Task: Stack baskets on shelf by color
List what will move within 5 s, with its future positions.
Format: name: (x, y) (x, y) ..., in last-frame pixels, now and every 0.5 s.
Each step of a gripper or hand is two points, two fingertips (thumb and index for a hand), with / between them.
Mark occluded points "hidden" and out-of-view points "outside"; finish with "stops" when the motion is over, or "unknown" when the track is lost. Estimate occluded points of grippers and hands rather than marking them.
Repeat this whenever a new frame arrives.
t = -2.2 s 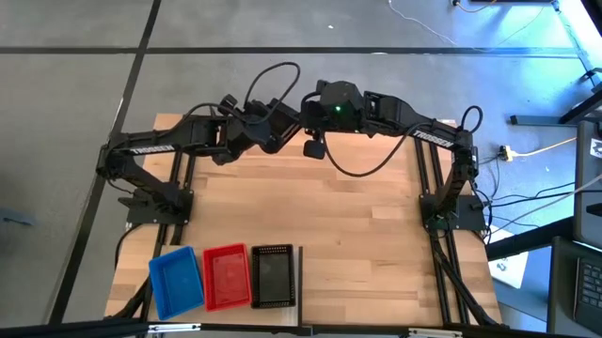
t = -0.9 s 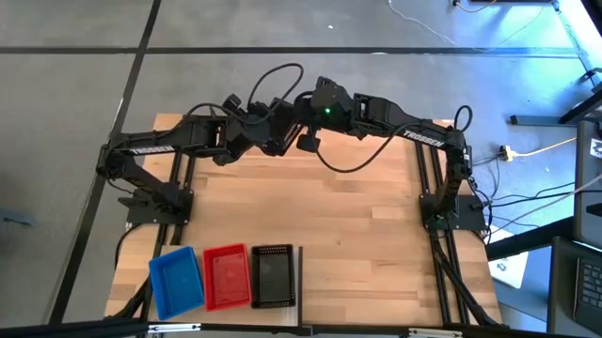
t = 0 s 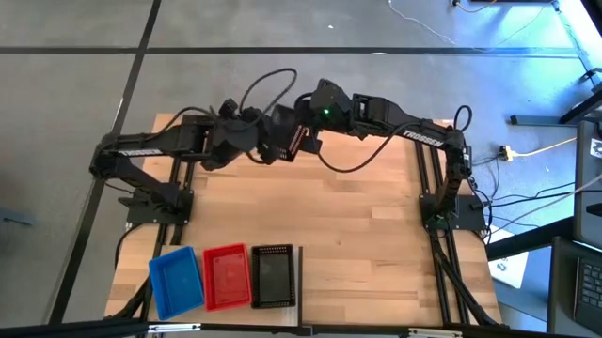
black plastic basket: (288, 133) (290, 153) (290, 211) (282, 249) (273, 263) (274, 268) (273, 270) (275, 273) stops
robot's left gripper: (270, 115)/(272, 118) (254, 122)/(257, 125) (226, 116)/(229, 119) (224, 125)/(226, 128) (229, 167)/(229, 171) (224, 166)/(224, 169) (223, 165)/(223, 169) (223, 165)/(223, 169) (223, 165)/(223, 169) (223, 165)/(223, 169) (219, 168)/(218, 171)
robot's right gripper: (298, 113)/(298, 113) (303, 128)/(303, 128) (301, 186)/(301, 186) (288, 225)/(288, 225) (278, 235)/(278, 235) (281, 241)/(281, 241) (279, 243)/(279, 241) (279, 245)/(279, 245) (279, 248)/(278, 242) (277, 251)/(276, 245) (270, 241)/(269, 236)

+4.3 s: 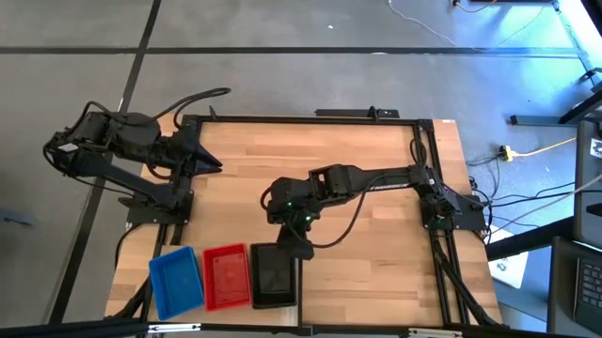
person's hand: outside outside outside (239, 34)/(245, 37) (370, 44)/(374, 50) (536, 0)/(541, 2) outside outside outside outside outside
robot's left gripper: (223, 165)/(223, 169) (222, 166)/(222, 170) (216, 170)/(216, 171) (184, 159)/(184, 159) (180, 167)/(180, 167) (174, 164)/(174, 164) (175, 164)/(175, 164) (188, 168)/(188, 168) (219, 182)/(219, 182) (234, 191)/(234, 191) (239, 194)/(239, 194)
robot's right gripper: (279, 250)/(278, 244) (273, 249)/(272, 243) (279, 207)/(279, 206) (323, 168)/(323, 168) (360, 151)/(360, 151) (391, 158)/(391, 158) (426, 163)/(426, 163) (421, 168)/(421, 168) (389, 181)/(389, 181) (383, 191)/(383, 191) (381, 194)/(381, 194)

